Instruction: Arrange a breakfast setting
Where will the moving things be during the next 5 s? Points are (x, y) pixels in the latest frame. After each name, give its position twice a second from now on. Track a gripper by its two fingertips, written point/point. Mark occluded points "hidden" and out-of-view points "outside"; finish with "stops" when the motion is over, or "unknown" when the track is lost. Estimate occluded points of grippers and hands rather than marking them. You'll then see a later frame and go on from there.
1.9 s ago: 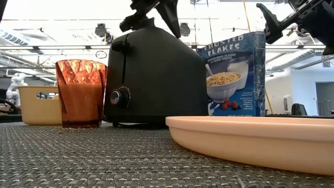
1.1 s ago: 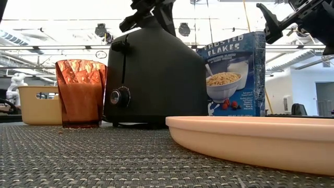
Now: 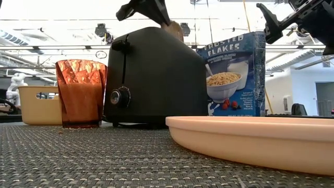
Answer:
slice of toast: (170, 39) (191, 12) hidden (232, 2) (229, 52) (230, 53) hidden hidden hidden hidden hidden
robot's left gripper: (167, 27)/(169, 26) outside outside outside (214, 15)/(216, 11) (215, 20)/(217, 16) (203, 41)/(205, 38) (210, 35)/(215, 27) (211, 38)/(223, 20) (204, 23)/outside (164, 5)/outside

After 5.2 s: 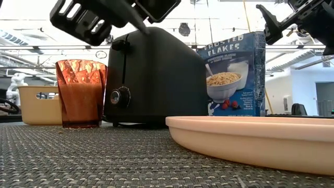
slice of toast: hidden hidden hidden hidden hidden hidden (262, 129) hidden (167, 131) stops
pink plate: (264, 142) (264, 142) (264, 142) (264, 142) (264, 144) (263, 146) (251, 140) (183, 105) (137, 152) stops
robot's left gripper: (141, 29)/outside (157, 65)/(184, 45) (151, 128)/(181, 114) (156, 133)/(183, 121) (165, 130)/(174, 126) (165, 129)/(171, 126) (153, 121)/(159, 119) (86, 84)/(91, 82) outside (3, 61)/(22, 55) (36, 114)/(64, 110)

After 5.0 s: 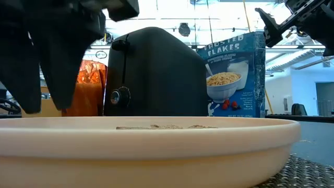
slice of toast: (167, 131) (166, 131) (164, 131) (150, 131) (73, 129) (17, 119) hidden hidden hidden hidden hidden
pink plate: (137, 152) (135, 152) (133, 152) (114, 150) (70, 146) (27, 125) (5, 117) (2, 113) (2, 119) (3, 124) (3, 124)
robot's left gripper: (36, 114)/(64, 110) (47, 122)/(75, 119) (45, 145)/(69, 145) (39, 139)/(44, 139) outside outside outside outside outside outside outside
robot's right gripper: outside/(258, 8) outside/(258, 8) outside/(258, 8) outside/(258, 8) outside/(258, 8) outside/(258, 9) outside/(258, 8) outside/(258, 8) outside/(258, 8) outside/(258, 8) outside/(264, 2)

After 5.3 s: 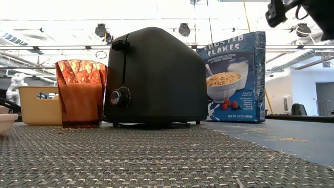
robot's right gripper: outside outside/(306, 9) outside/(333, 40) outside outside outside outside outside outside outside outside

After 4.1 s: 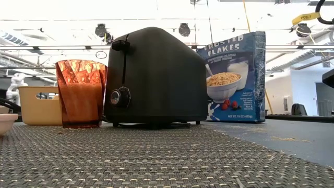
patterned ceramic bowl: hidden hidden hidden hidden (331, 30) (287, 31) (225, 32) (147, 41) (126, 75) (125, 77) (123, 79)
robot's right gripper: outside outside outside outside outside (275, 32)/(274, 33) (204, 68)/(204, 69) (155, 59)/(155, 60) (151, 82)/(151, 83) (149, 82)/(150, 83) (148, 82)/(148, 83)

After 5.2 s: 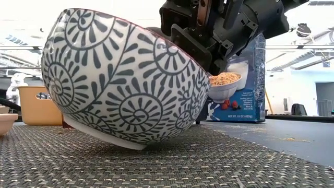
patterned ceramic bowl: (123, 79) (99, 93) (89, 98) stops
robot's left gripper: outside outside outside outside outside outside outside outside outside (65, 34)/(68, 35) (62, 49)/(66, 51)
robot's right gripper: (148, 82)/(148, 83) (145, 74)/(148, 85) (143, 68)/(148, 87) (148, 62)/(149, 88) (151, 58)/(151, 86) outside/(188, 33) outside/(238, 4) outside/(240, 12) outside outside outside

